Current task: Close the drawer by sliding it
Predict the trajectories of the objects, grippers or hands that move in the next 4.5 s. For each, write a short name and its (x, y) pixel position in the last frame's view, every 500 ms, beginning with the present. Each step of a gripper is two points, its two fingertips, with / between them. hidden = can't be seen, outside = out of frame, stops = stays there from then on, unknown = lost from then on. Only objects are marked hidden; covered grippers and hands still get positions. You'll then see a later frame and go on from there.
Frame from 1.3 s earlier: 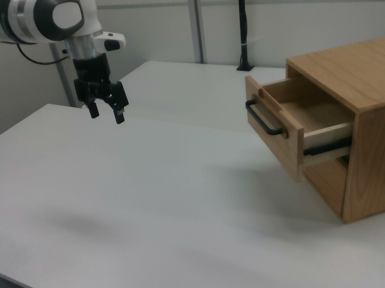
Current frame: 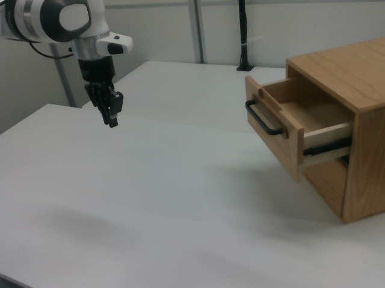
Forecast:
wooden drawer with black handle: (300, 124) (300, 124) (300, 124) (301, 124) (324, 118) (339, 114) (344, 112) stops
gripper: (115, 127)/(109, 124) (141, 121)/(140, 119) (205, 128)/(204, 127) (247, 122)/(245, 120) (281, 113)/(280, 111) (301, 114)/(299, 112) (304, 113)/(302, 111) (244, 108)/(240, 104) (150, 115)/(132, 108) (120, 112)/(95, 107)

